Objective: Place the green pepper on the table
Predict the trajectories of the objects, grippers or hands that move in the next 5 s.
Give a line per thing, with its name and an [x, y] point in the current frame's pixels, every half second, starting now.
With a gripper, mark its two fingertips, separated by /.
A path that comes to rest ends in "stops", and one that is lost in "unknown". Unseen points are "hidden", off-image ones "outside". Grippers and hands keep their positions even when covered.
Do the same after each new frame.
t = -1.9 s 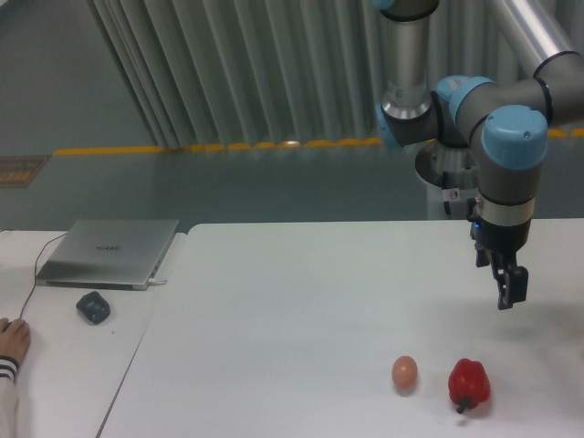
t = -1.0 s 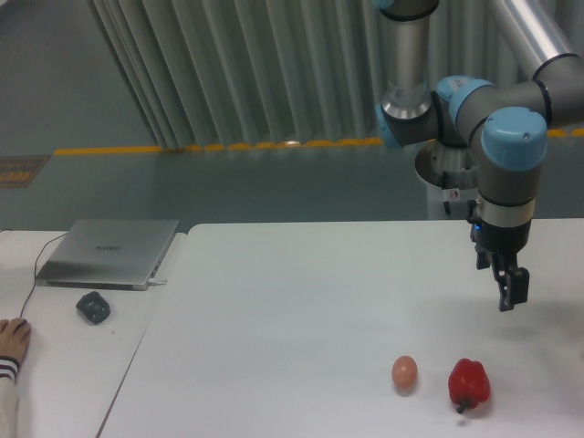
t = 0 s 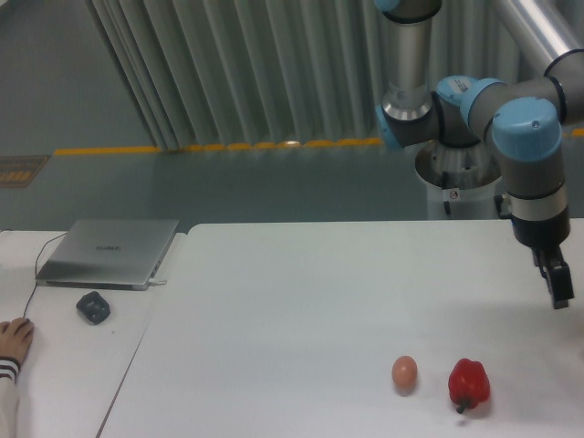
gripper: [559, 302]/[541, 263] outside outside outside outside outside stops

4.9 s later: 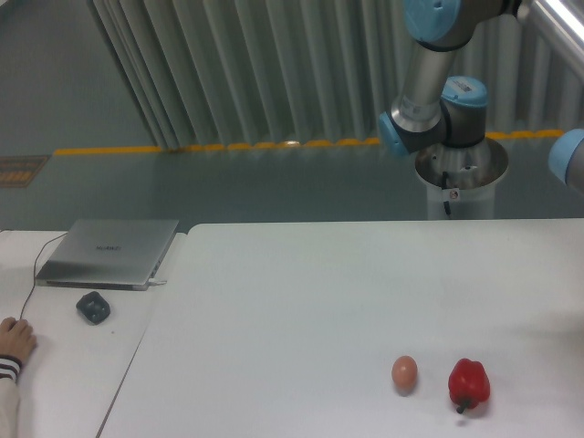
green bell pepper: hidden hidden hidden hidden [573, 309] [541, 303] [508, 300] [478, 303] [452, 313] [440, 321] [435, 326]
gripper: outside outside outside outside outside/[582, 291] [559, 306]/[538, 282] [522, 303]/[505, 279] [494, 305]/[478, 281] [466, 318]/[450, 295] [454, 324]/[437, 301] [453, 329]/[434, 301]

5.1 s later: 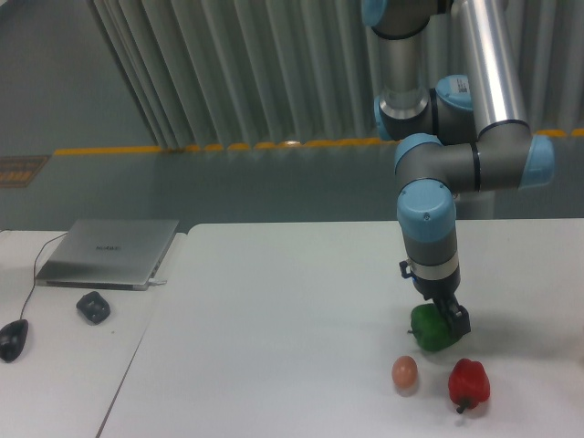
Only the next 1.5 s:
gripper: [456, 332]/[431, 296] [462, 332]/[434, 297] [474, 334]/[445, 300] [476, 334]/[447, 299]

